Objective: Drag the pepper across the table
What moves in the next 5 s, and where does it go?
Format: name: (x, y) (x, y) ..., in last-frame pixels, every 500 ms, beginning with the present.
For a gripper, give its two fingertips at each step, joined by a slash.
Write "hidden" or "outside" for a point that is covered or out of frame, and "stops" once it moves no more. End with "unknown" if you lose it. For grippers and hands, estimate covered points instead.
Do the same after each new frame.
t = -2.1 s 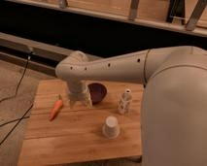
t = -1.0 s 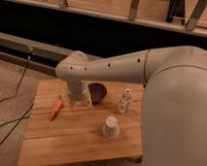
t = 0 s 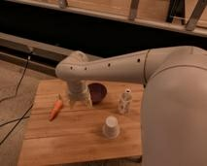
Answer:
robot's right gripper: (72, 109)/(92, 107) (72, 109)/(92, 107) (68, 107)/(89, 103) (55, 103)/(75, 99) (48, 104)/(67, 100) (45, 102)/(63, 97) (50, 100)/(67, 96) (51, 99)/(68, 95) (51, 100)/(67, 96) (56, 99)/(63, 97) (58, 98)/(59, 98)

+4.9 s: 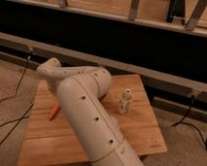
orange pepper: (56, 109) (56, 110) (51, 113) (40, 118) (30, 122) hidden hidden hidden hidden hidden hidden
robot's right gripper: (58, 98)/(60, 98) (56, 99)/(57, 99) (49, 101)/(50, 100) (36, 107)/(37, 106) (26, 111)/(27, 110) (16, 111)/(17, 110) (12, 112)/(16, 109) (11, 113)/(17, 109) (11, 113)/(17, 109) stops

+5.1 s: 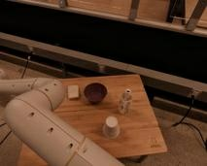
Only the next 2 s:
robot's right gripper: (8, 115)/(19, 107) (3, 118)/(23, 104) stops

